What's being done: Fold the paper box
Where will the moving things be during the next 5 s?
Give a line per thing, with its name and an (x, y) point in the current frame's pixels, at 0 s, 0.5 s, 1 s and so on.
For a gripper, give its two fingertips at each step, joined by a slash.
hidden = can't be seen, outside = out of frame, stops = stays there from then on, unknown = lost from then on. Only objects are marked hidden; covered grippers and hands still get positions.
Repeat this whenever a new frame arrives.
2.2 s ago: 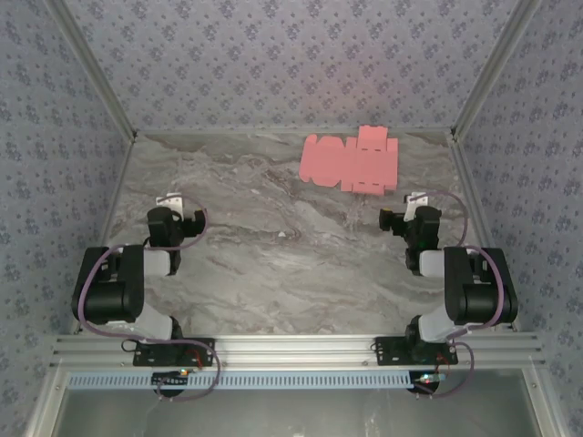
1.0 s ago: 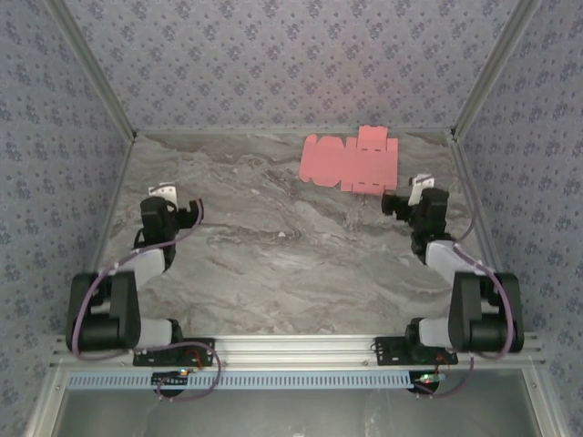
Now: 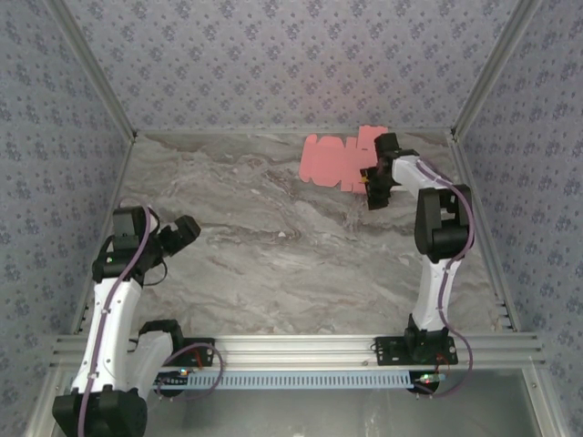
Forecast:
pink paper box blank: (352, 162) (327, 190) (302, 217) (282, 239) (283, 237) (285, 233) (289, 231) (293, 229) (289, 234) (284, 239) (280, 244)
robot's left gripper: (168, 247)/(193, 228) (166, 245)/(193, 228) (190, 229)/(211, 214) (217, 236)/(239, 226) (228, 225)/(241, 224) (237, 221)/(237, 221) (240, 231)/(240, 231) (242, 222)/(242, 222) (240, 226)/(240, 226) (242, 235)/(242, 235) (230, 239)/(230, 239)
robot's right gripper: (365, 183)/(369, 204) (366, 199)/(368, 201) (329, 215)/(331, 215) (319, 213)/(320, 212) (323, 211)/(325, 211) (329, 204)/(337, 202) (291, 223)/(317, 207) (260, 255)/(287, 236) (267, 245)/(292, 232) (276, 246)/(293, 239) (271, 232)/(289, 238)

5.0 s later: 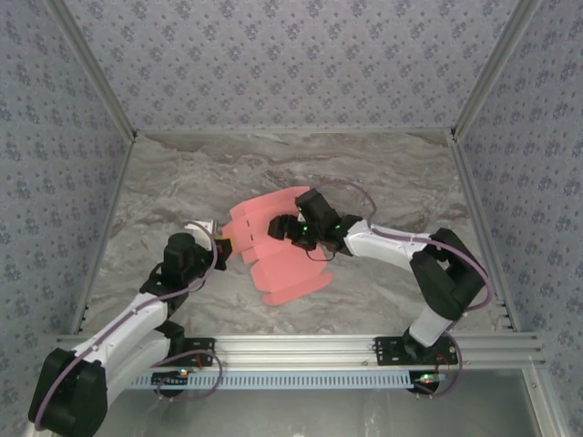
pink paper box blank: (280, 244) (278, 249) (276, 254) (285, 250) (293, 244) (297, 240) (299, 235) (300, 237) (310, 246) stops
robot's left gripper: (230, 239)/(230, 239) (228, 241)/(228, 241) (227, 243)/(227, 243) (219, 243)/(241, 245) (215, 243)/(238, 242) (216, 238)/(236, 236) (238, 242)/(253, 243) (246, 244)/(257, 246) (253, 241)/(253, 241) (249, 243)/(252, 243) (241, 246)/(255, 241)
robot's right gripper: (271, 231)/(289, 238) (263, 189)/(279, 215) (270, 207)/(274, 215) (276, 215)/(277, 216) (272, 209)/(272, 209) (268, 213)/(269, 214) (269, 212)/(270, 213) (268, 211)/(269, 212) (269, 210)/(278, 217) (279, 247)/(290, 234) (294, 279)/(301, 260)

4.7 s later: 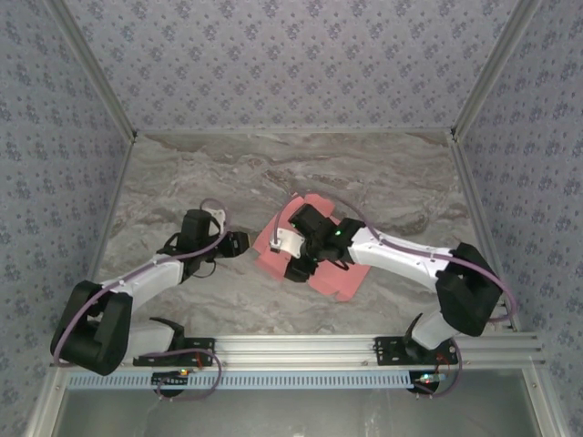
pink paper box blank: (314, 249) (312, 244) (309, 239) (307, 236) (307, 236) (308, 237) (306, 238) (308, 241) stops
robot's left gripper: (239, 241)/(248, 240) (245, 249)/(259, 244) (251, 268)/(263, 262) (260, 266)/(266, 263) (259, 255)/(259, 255) (253, 248)/(254, 248) stops
robot's right gripper: (288, 272)/(294, 252) (291, 282)/(299, 262) (295, 270)/(300, 262) (292, 260)/(294, 257) (289, 261)/(297, 253) (286, 246)/(299, 244) (289, 217)/(305, 232) (293, 203)/(304, 223) (294, 213)/(302, 229) (288, 200)/(297, 217) (298, 213)/(303, 223)

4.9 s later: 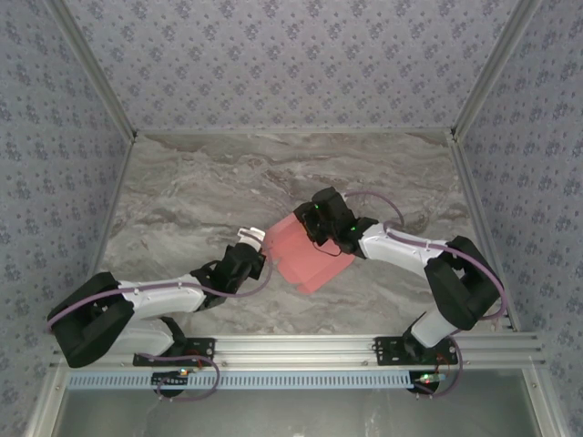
pink paper box blank: (311, 244) (311, 247) (318, 251) (325, 255) (333, 257) (337, 259) (333, 257) (323, 252) (313, 247) (310, 239) (310, 236)
robot's left gripper: (256, 246)/(256, 246) (254, 251)/(260, 253) (248, 261)/(256, 264) (252, 254)/(270, 262) (232, 246)/(252, 250) (257, 261)/(274, 260) (270, 264)/(282, 262) (270, 251)/(270, 251) (262, 244)/(262, 244) stops
robot's right gripper: (297, 213)/(303, 224) (299, 215)/(302, 220) (302, 215)/(303, 218) (306, 221)/(308, 224) (302, 223)/(304, 226) (303, 226)/(305, 228) (306, 217)/(308, 220) (306, 213)/(320, 223) (290, 272)/(300, 251) (277, 269)/(290, 249) (287, 251)/(298, 245)

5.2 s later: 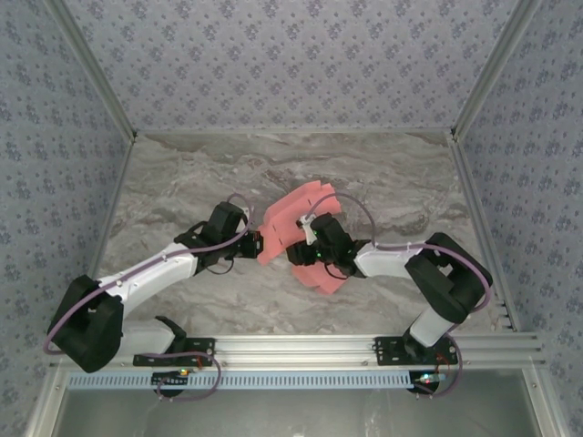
pink paper box blank: (311, 236) (312, 239) (312, 244) (312, 244) (307, 254) (304, 258) (301, 258) (301, 258) (301, 260) (304, 268) (305, 260)
robot's left gripper: (261, 244)/(261, 244) (258, 245)/(258, 245) (259, 245)/(259, 245) (261, 247)/(261, 247) (257, 252)/(257, 252) (252, 251)/(252, 251) (248, 252)/(248, 252) (249, 251)/(249, 251) (248, 253)/(249, 253) (240, 256)/(252, 259) (223, 251)/(239, 251)
robot's right gripper: (289, 250)/(301, 245) (293, 251)/(302, 247) (294, 253)/(303, 248) (294, 252)/(308, 247) (304, 253)/(315, 248) (291, 228)/(308, 228) (286, 216)/(297, 237) (287, 210)/(291, 226) (290, 223)/(291, 224) (293, 226)/(293, 227) (292, 222)/(292, 222)

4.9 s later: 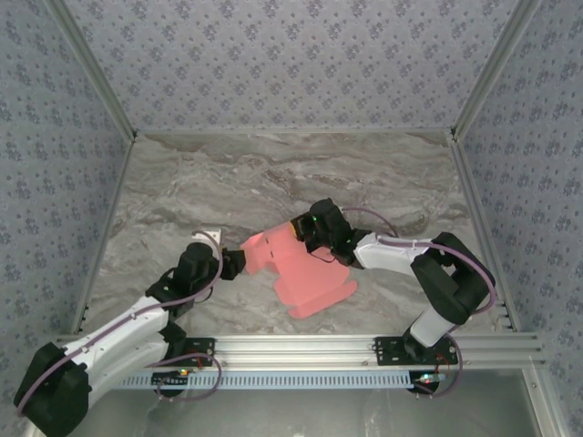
pink paper box blank: (305, 262) (304, 252) (306, 251) stops
robot's left gripper: (227, 251)/(242, 252) (218, 255)/(233, 254) (243, 250)/(253, 253) (259, 252)/(262, 253) (271, 251)/(273, 252) (272, 249)/(275, 250) (266, 251)/(274, 257) (226, 250)/(242, 256) (237, 253)/(252, 260) (258, 245)/(269, 253) (259, 242)/(273, 250)

